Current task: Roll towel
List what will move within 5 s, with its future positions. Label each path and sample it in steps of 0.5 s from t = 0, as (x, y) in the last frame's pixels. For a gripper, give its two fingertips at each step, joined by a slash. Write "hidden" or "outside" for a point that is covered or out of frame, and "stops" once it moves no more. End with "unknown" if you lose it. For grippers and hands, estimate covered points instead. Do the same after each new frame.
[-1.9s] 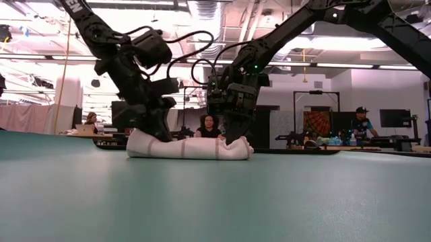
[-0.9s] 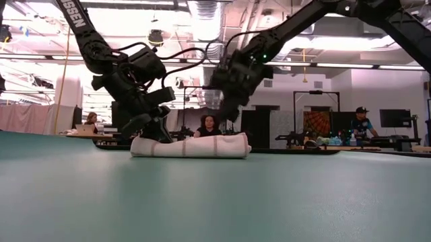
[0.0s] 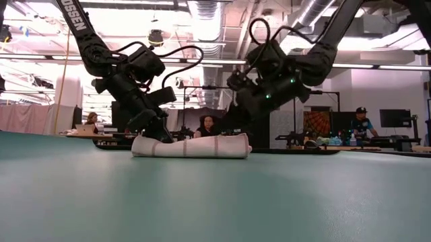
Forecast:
robot's left gripper: (175, 147)/(175, 147) (176, 147)/(176, 147) (179, 120)/(179, 120) (170, 121)/(170, 121) (161, 156)/(161, 156) (159, 159)/(159, 159) (160, 160)/(161, 160) (165, 141)/(165, 141) (168, 104)/(168, 104) (171, 155)/(171, 155) (158, 158)/(158, 158)
robot's right gripper: (207, 127)/(207, 127) (215, 147)/(215, 147) (219, 155)/(219, 155) (220, 157)/(220, 157) (221, 158)/(221, 158) (212, 125)/(213, 125) (206, 135)/(206, 135) (204, 159)/(204, 159) (205, 162)/(205, 162) (205, 163)/(205, 163) (207, 168)/(207, 168)

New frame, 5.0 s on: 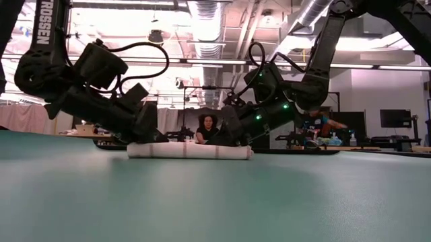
robot's left gripper: (158, 158)/(158, 158) (161, 162)/(161, 162) (155, 171)/(155, 171) (148, 174)/(148, 174) (142, 166)/(142, 166) (145, 107)/(145, 107) (160, 139)/(160, 139) (151, 167)/(151, 167) (139, 165)/(139, 165) (143, 126)/(143, 126) (141, 45)/(141, 45)
robot's right gripper: (207, 168)/(207, 168) (211, 175)/(211, 175) (208, 191)/(209, 191) (214, 199)/(214, 199) (216, 199)/(216, 199) (216, 200)/(216, 200) (216, 199)/(216, 199) (216, 199)/(216, 199) (219, 195)/(219, 196) (217, 188)/(217, 188) (220, 70)/(221, 71)

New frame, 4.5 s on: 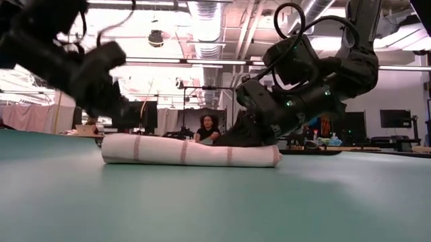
white towel with red stripes: (191, 152) (197, 152) (203, 152) (209, 152) stops
robot's left gripper: (143, 126)/(143, 126) (141, 45)/(141, 45) (119, 23)/(119, 23) (103, 46)/(103, 46) (109, 64)/(109, 64) stops
robot's right gripper: (217, 188)/(217, 188) (220, 70)/(221, 71) outside (338, 36)/(337, 37) (334, 62)/(334, 63) stops

